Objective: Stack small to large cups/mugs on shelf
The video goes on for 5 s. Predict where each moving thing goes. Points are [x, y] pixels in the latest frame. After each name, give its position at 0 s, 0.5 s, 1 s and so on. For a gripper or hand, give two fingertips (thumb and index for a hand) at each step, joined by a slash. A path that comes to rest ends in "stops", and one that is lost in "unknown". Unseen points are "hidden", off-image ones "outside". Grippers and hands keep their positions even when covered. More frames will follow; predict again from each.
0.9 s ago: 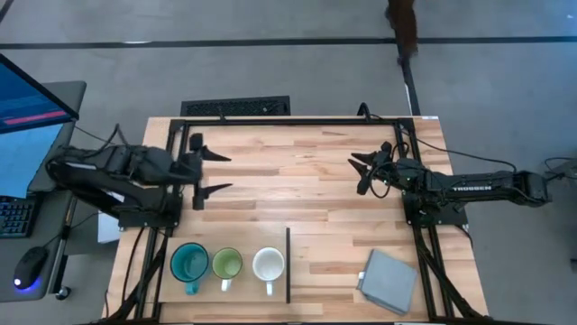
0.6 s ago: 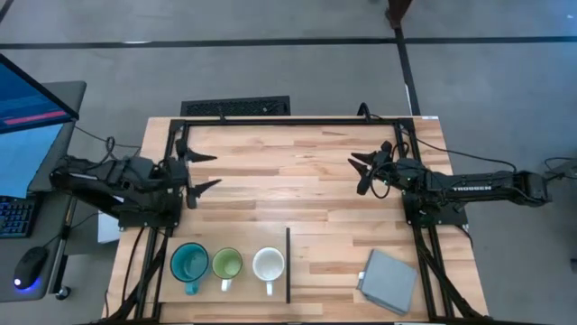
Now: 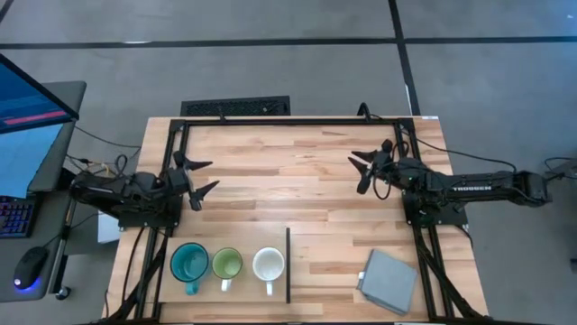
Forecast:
robot's right gripper: [348, 158]/[352, 152] [355, 152]/[358, 146] [357, 147]/[361, 141] [361, 149]/[365, 144] [367, 156]/[370, 150] stops

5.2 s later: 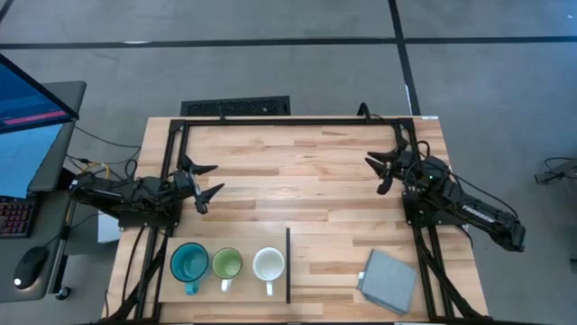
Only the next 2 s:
human hand: outside outside [5, 323]/[13, 317] [14, 277]/[25, 263] [11, 273]/[23, 258]

